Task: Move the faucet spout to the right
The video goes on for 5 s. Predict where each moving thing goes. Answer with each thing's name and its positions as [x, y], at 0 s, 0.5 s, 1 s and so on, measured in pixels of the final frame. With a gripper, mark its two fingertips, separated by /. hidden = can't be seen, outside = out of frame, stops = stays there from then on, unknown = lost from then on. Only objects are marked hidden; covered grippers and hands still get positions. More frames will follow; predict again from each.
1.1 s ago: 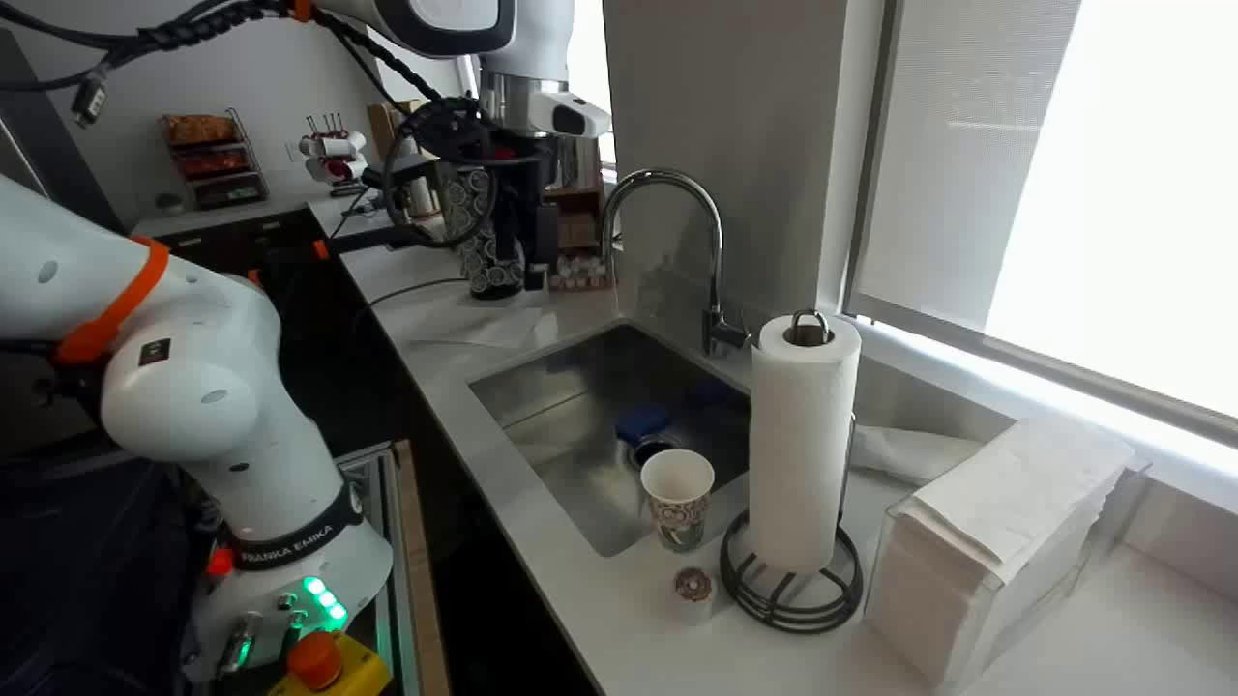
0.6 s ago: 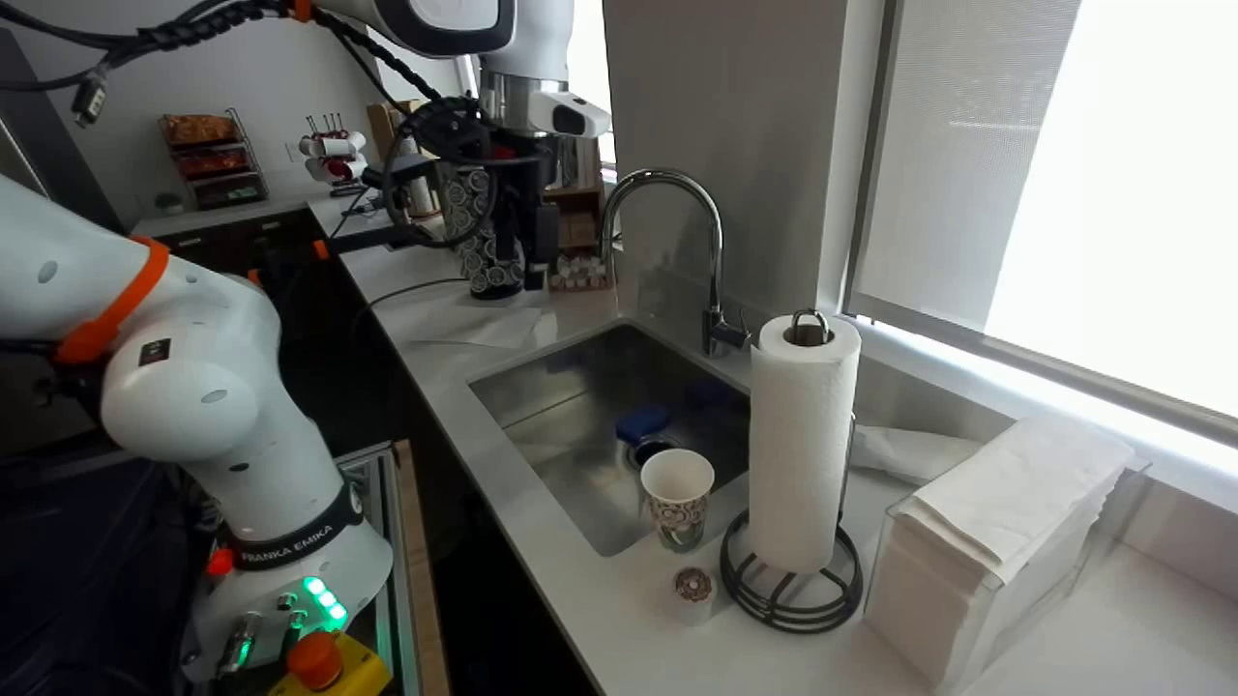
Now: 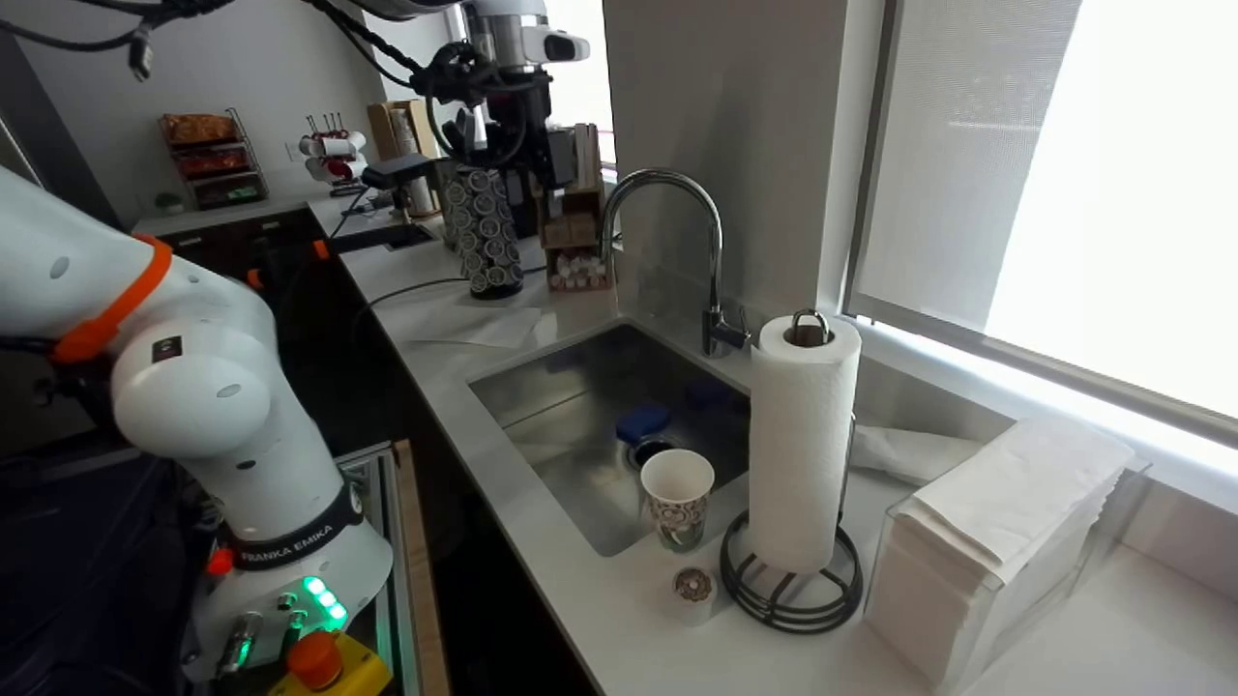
gripper: [555, 219]/[518, 207] [581, 166]/[556, 168] [594, 157]/[594, 157] [599, 157]/[598, 157] [601, 162]/[600, 162] [605, 179]/[604, 180] [610, 182]/[609, 182] [611, 185]/[611, 186] [612, 187]/[611, 187] [617, 186]/[617, 186] [622, 192]/[621, 192]

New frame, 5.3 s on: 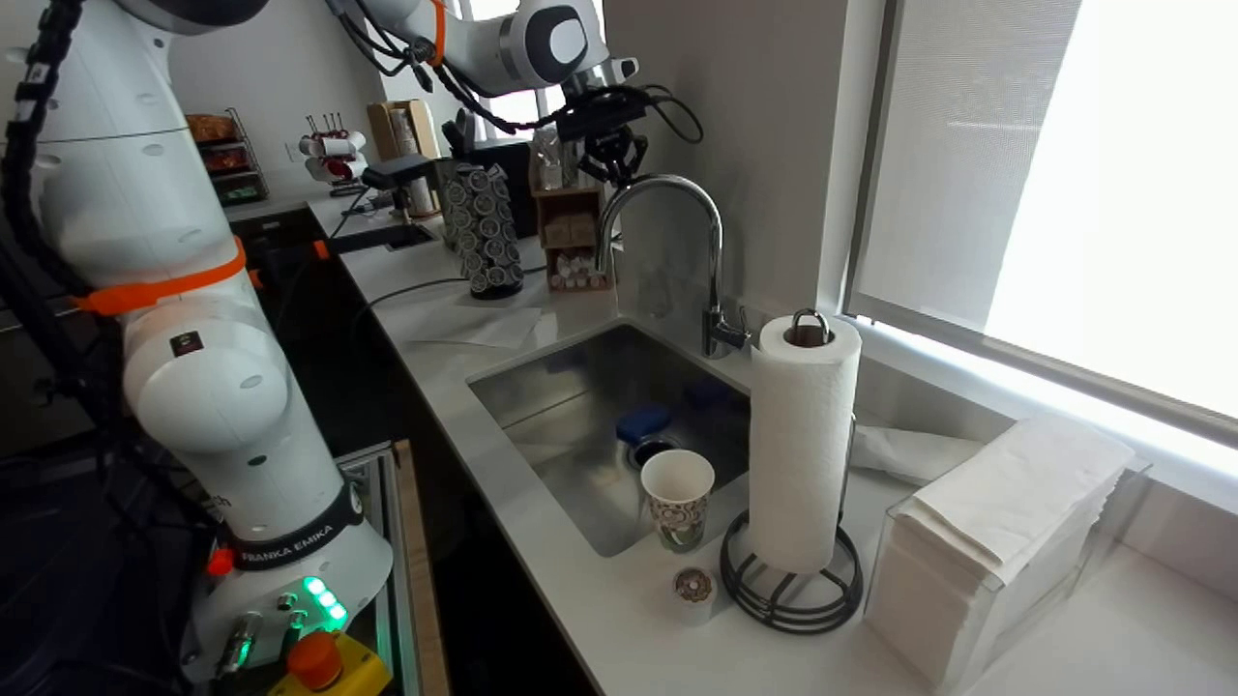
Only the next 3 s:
chrome faucet spout: [667, 224] [672, 229] [681, 234] [686, 236] stops
gripper: [628, 196]/[628, 196] [639, 198]/[638, 199] [656, 203]/[656, 203] [673, 209]/[672, 209] [663, 207]/[662, 207] [572, 178]/[545, 179] [528, 120]/[497, 123]

